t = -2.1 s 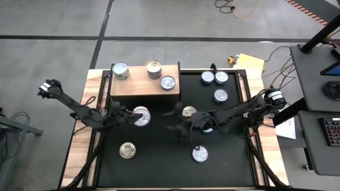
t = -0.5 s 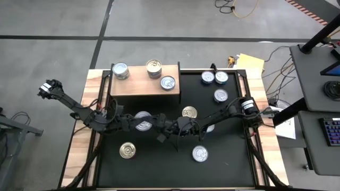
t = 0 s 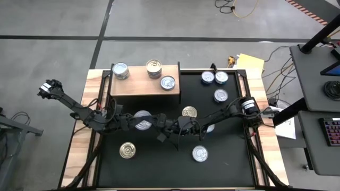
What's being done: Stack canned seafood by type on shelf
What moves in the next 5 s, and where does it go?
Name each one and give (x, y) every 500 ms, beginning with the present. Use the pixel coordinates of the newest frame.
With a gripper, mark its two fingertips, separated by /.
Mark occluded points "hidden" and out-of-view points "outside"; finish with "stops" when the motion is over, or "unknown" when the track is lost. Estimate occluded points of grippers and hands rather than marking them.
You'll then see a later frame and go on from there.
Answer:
red-labelled seafood can: (142, 120) (143, 119) (143, 118) (143, 117) (145, 113) (147, 107) (147, 107) (149, 112) (149, 113) (149, 114) (147, 107)
left gripper: (144, 118)/(142, 124) (144, 117)/(142, 122) (144, 116)/(142, 121) (144, 114)/(142, 121) (140, 108)/(139, 117) (133, 100)/(137, 108) (127, 100)/(136, 110) (138, 107)/(142, 118) (137, 107)/(140, 119) (139, 109)/(141, 121) (133, 105)/(136, 118)
right gripper: (141, 117)/(146, 125) (142, 117)/(146, 123) (143, 116)/(146, 121) (142, 114)/(146, 120) (144, 110)/(148, 116) (147, 104)/(150, 110) (147, 104)/(150, 110) (149, 109)/(152, 116) (149, 110)/(152, 117) (148, 110)/(151, 117) (146, 103)/(150, 110)

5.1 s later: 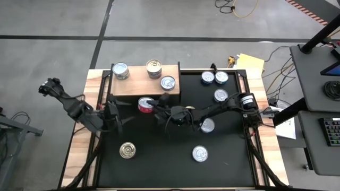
red-labelled seafood can: (146, 105) (143, 98) (141, 92) (142, 93) (143, 93) (136, 93) (136, 93) (138, 91) (141, 90) stops
left gripper: (132, 104)/(134, 117) (120, 91)/(125, 102) (115, 86)/(120, 98) (115, 86)/(120, 98) (110, 83)/(118, 92) (110, 82)/(117, 91) (108, 77)/(116, 87) stops
right gripper: (146, 101)/(149, 108) (143, 94)/(146, 101) (142, 89)/(144, 95) (142, 90)/(145, 97) (143, 90)/(146, 96) (135, 89)/(139, 97) (136, 89)/(139, 96) (138, 88)/(140, 95) (140, 86)/(143, 94) stops

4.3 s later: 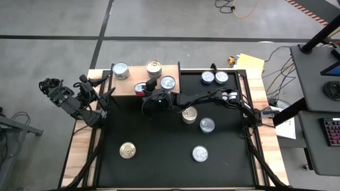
left gripper: (107, 77)/(115, 88) (107, 77)/(115, 88) (107, 77)/(115, 88) (109, 80)/(117, 90) (121, 94)/(125, 104) (127, 101)/(130, 106) (130, 102)/(131, 102) (134, 98)/(135, 100) (138, 94)/(139, 96) (140, 92)/(141, 93) (141, 91)/(142, 93)

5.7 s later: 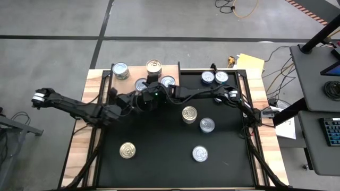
left gripper: (138, 91)/(139, 93) (133, 98)/(135, 99) (132, 102)/(135, 102) (135, 100)/(138, 102) (137, 92)/(142, 97) (139, 84)/(143, 92) (140, 81)/(144, 91) stops
right gripper: (142, 82)/(143, 95) (144, 85)/(146, 98) (153, 86)/(154, 99) (163, 85)/(164, 99) (178, 87)/(178, 101) (183, 89)/(184, 103) stops

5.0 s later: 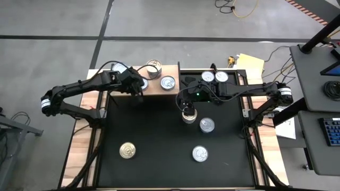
red-labelled seafood can: (141, 84) (141, 84) (141, 83) (140, 81) (139, 80) (139, 80) (138, 79) (138, 78) (138, 74) stops
left gripper: (138, 81)/(142, 91) (138, 82)/(141, 91) (138, 82)/(142, 90) (138, 81)/(141, 88) (137, 80)/(140, 87) (137, 82)/(139, 88) (137, 82)/(139, 86) (137, 81)/(139, 85) (137, 77)/(139, 81) (137, 82)/(139, 85) (141, 94)/(143, 96)
right gripper: (184, 90)/(184, 104) (184, 90)/(184, 104) (184, 90)/(184, 104) (184, 90)/(184, 104) (184, 90)/(184, 104) (184, 90)/(184, 104) (184, 90)/(184, 104) (184, 90)/(184, 104) (184, 90)/(184, 104) (182, 92)/(183, 105) (179, 97)/(180, 107)

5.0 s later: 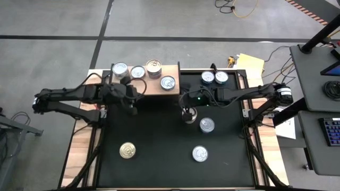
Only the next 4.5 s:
left gripper: (141, 94)/(143, 96) (146, 97)/(147, 99) (150, 98)/(151, 99) (154, 100)/(155, 102) (155, 101)/(155, 103) (154, 102)/(154, 104) (153, 103)/(154, 104) (154, 104)/(154, 106) (150, 106)/(150, 107) (146, 104)/(146, 105)
right gripper: (179, 97)/(180, 107) (178, 97)/(179, 107) (178, 97)/(179, 107) (178, 97)/(179, 107) (178, 97)/(179, 107) (178, 97)/(179, 107) (178, 97)/(179, 107) (178, 97)/(179, 107) (181, 95)/(181, 105) (198, 93)/(198, 103)

